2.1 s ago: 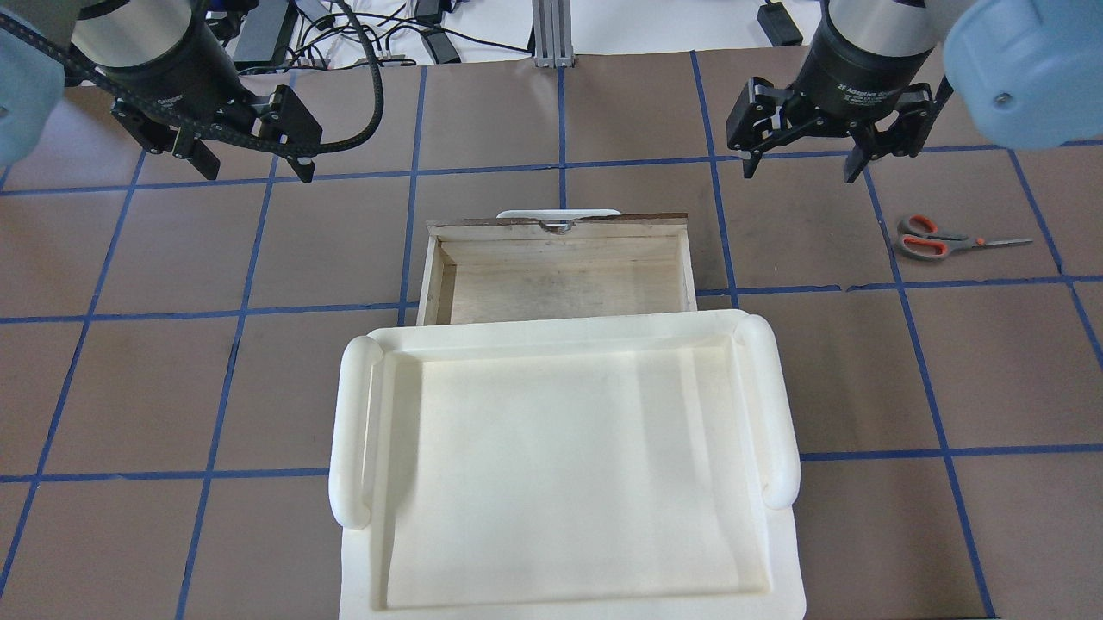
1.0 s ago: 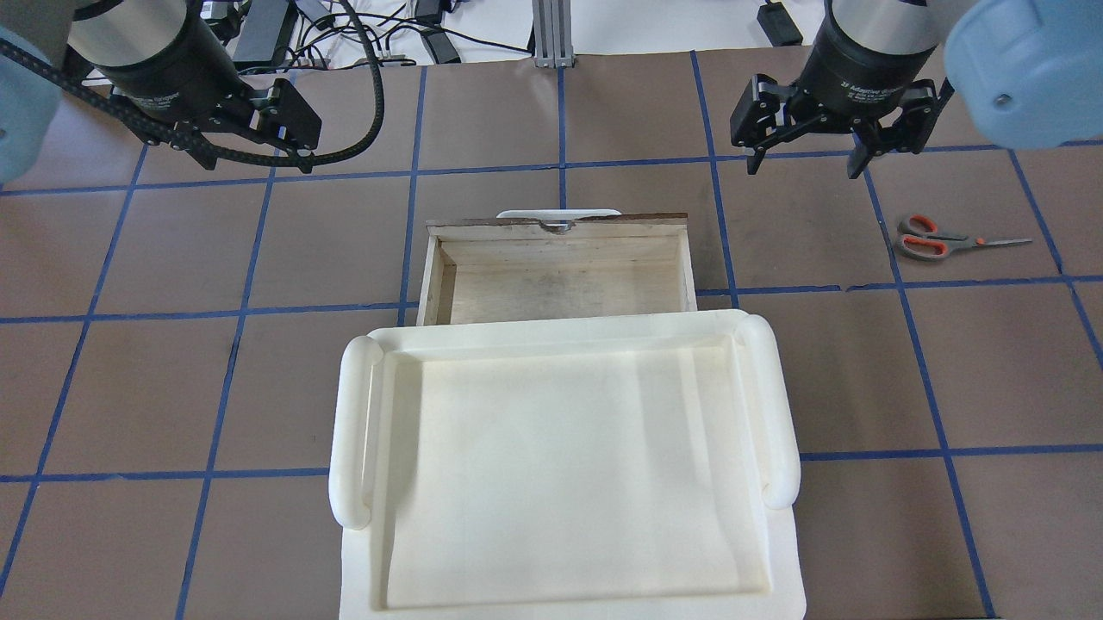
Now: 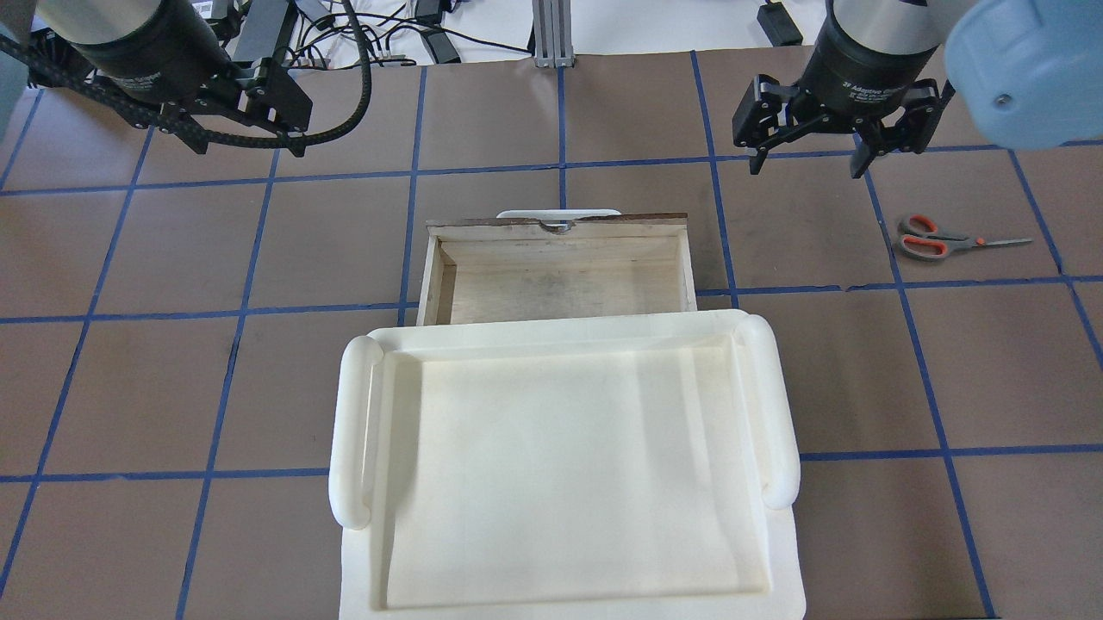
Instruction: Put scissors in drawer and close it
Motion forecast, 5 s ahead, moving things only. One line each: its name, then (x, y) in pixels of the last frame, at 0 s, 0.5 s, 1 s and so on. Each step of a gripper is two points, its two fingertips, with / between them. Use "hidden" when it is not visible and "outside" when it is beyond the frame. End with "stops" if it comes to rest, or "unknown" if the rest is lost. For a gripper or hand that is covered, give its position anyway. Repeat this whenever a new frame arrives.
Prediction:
robot's left gripper: (198, 141)/(289, 143) (207, 141)/(294, 143) (227, 164)/(310, 165) (222, 157)/(307, 159) (226, 155)/(312, 158) (236, 154)/(321, 157) (242, 154)/(328, 157) stops
robot's right gripper: (767, 166)/(860, 167) (824, 165)/(911, 146) (905, 173)/(968, 135) (936, 202)/(962, 152) (966, 207)/(973, 156) (984, 221)/(970, 169) (998, 229)/(977, 178) (985, 235)/(965, 186) (978, 245)/(958, 201) (974, 256)/(954, 212) (970, 251)/(951, 221)

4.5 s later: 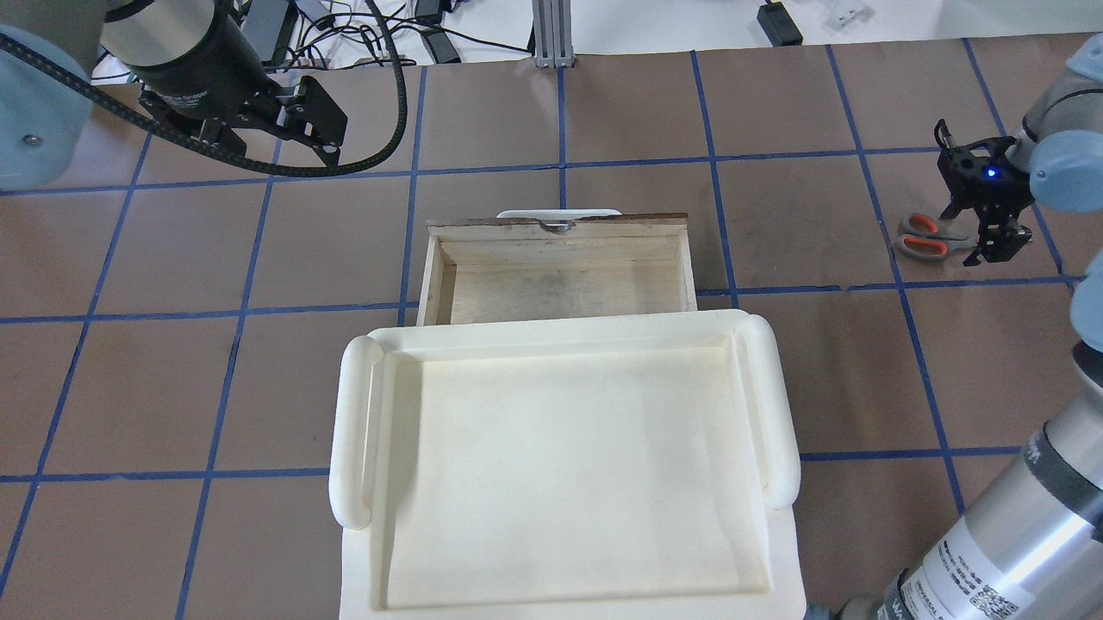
orange and grey scissors: (951, 239) (958, 232) (964, 225) (904, 205) (827, 182) (743, 164) (604, 219) (556, 273) (543, 296) stops
robot's right gripper: (974, 257)/(953, 213) (970, 251)/(951, 221) (977, 232)/(966, 216) (975, 181)/(963, 164) (880, 156)/(870, 137) (742, 181)/(737, 160) (622, 237)/(620, 215) (571, 293)/(570, 271) (559, 315)/(558, 294) (560, 316)/(558, 284) (563, 281)/(576, 216)

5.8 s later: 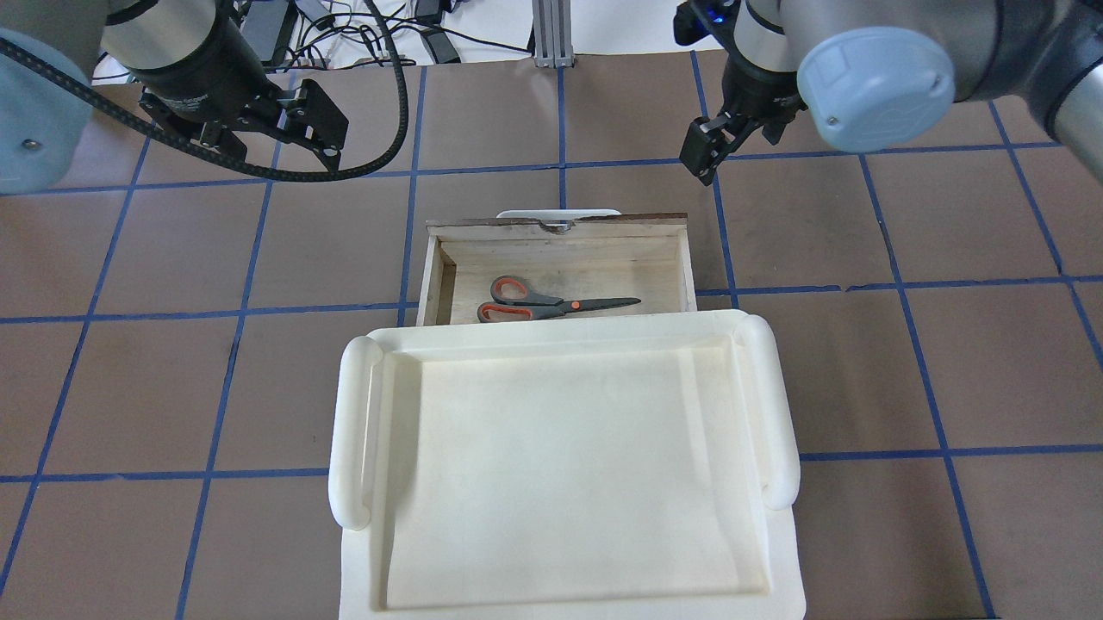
robot's left gripper: (248, 161)/(334, 164) (248, 161)/(334, 164) (248, 161)/(334, 164) (253, 160)/(338, 164) (310, 122)/(387, 127) (364, 106)/(434, 106) (450, 139)/(511, 136) (475, 161)/(534, 157) (488, 195)/(546, 193) (486, 208)/(545, 208) (485, 212)/(545, 212)
robot's right gripper: (705, 177)/(768, 139) (769, 151)/(845, 125) (782, 175)/(867, 160) (792, 173)/(881, 157) (794, 177)/(883, 162) (794, 184)/(886, 175) stops

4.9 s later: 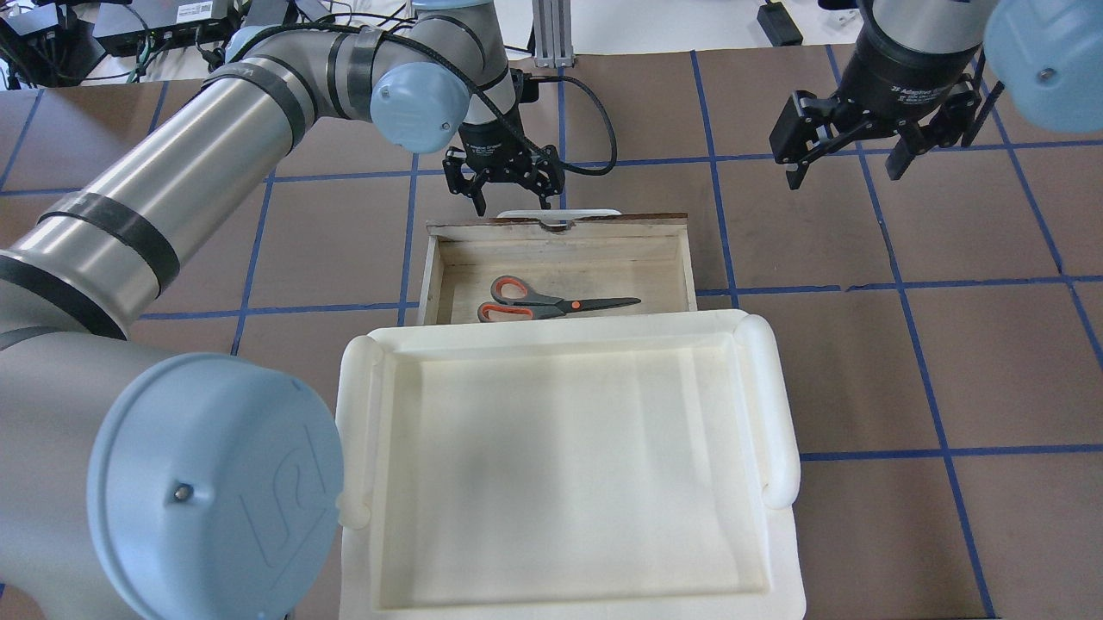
orange and grey scissors: (545, 301) (545, 304) (542, 311) (540, 317) (540, 324) (541, 332) (543, 340) hidden hidden hidden hidden
wooden drawer with white handle: (558, 276) (558, 278) (556, 284) (554, 288) (553, 295) (553, 302) (553, 309) (556, 318) (554, 330) (553, 335) (552, 339)
robot's left gripper: (485, 211)/(544, 211) (486, 214)/(545, 214) (482, 224)/(542, 223) (478, 232)/(539, 232) (476, 238)/(538, 238) (476, 244)/(538, 244) (475, 248)/(538, 247) (478, 255)/(542, 255) (481, 270)/(544, 271) (477, 282)/(542, 283) (473, 259)/(537, 256)

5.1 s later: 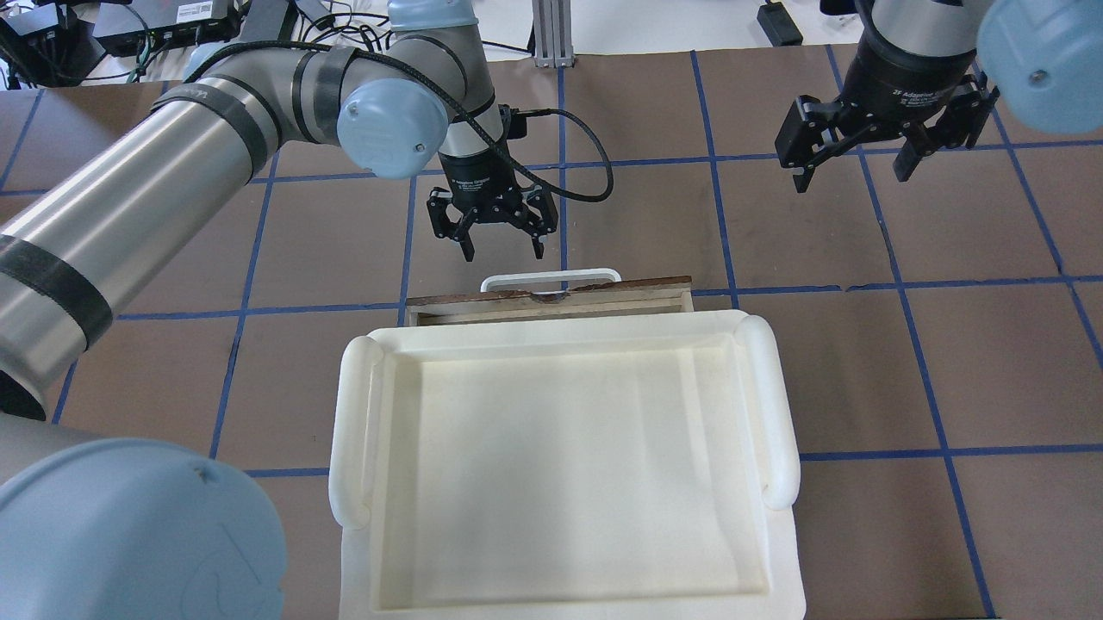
wooden drawer with white handle: (551, 339) (551, 339) (551, 339) (551, 343) (551, 351) (551, 365) (553, 379) hidden hidden hidden hidden
robot's left gripper: (475, 257)/(539, 253) (493, 260)/(557, 247) (508, 270)/(572, 253) (509, 285)/(575, 269) (504, 294)/(572, 279) (499, 309)/(568, 296) (502, 321)/(571, 310) (497, 336)/(567, 326) (492, 345)/(563, 336) (489, 352)/(561, 343) (487, 352)/(559, 344)

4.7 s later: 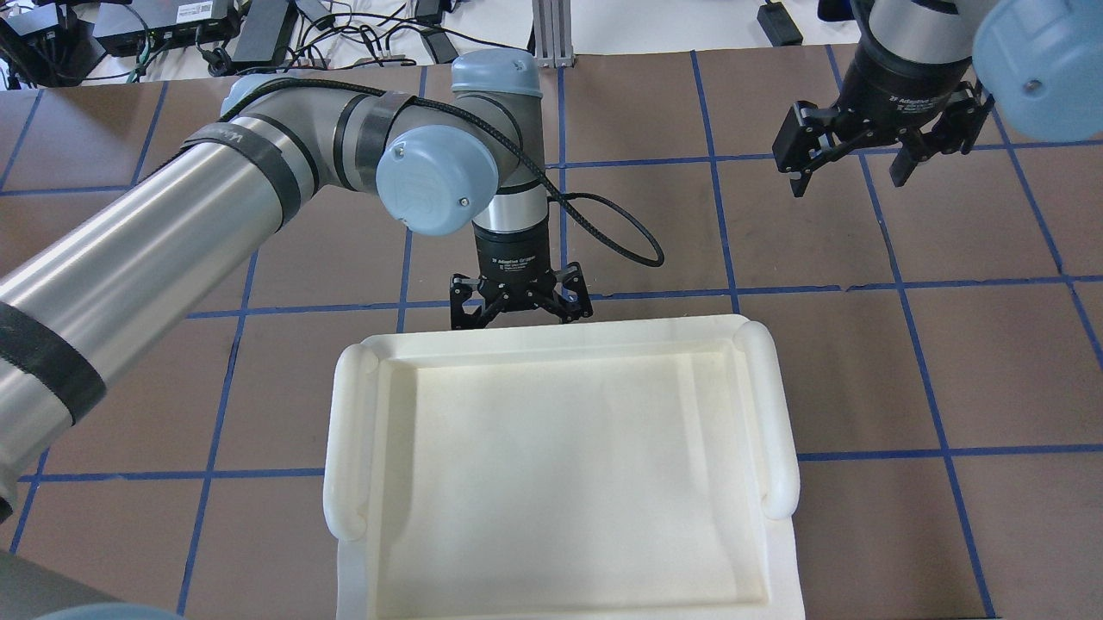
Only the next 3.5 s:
robot's left gripper: (488, 354)/(560, 346) (487, 347)/(560, 338) (480, 303)/(554, 295) (405, 243)/(485, 249) (289, 177)/(379, 181) (251, 159)/(343, 159) (245, 182)/(338, 180) (224, 195)/(320, 190)
robot's right gripper: (800, 188)/(893, 178) (800, 189)/(893, 179) (803, 192)/(895, 181) (803, 192)/(895, 181) (801, 196)/(893, 186) (800, 197)/(891, 187) (801, 196)/(893, 185) (773, 191)/(863, 185)

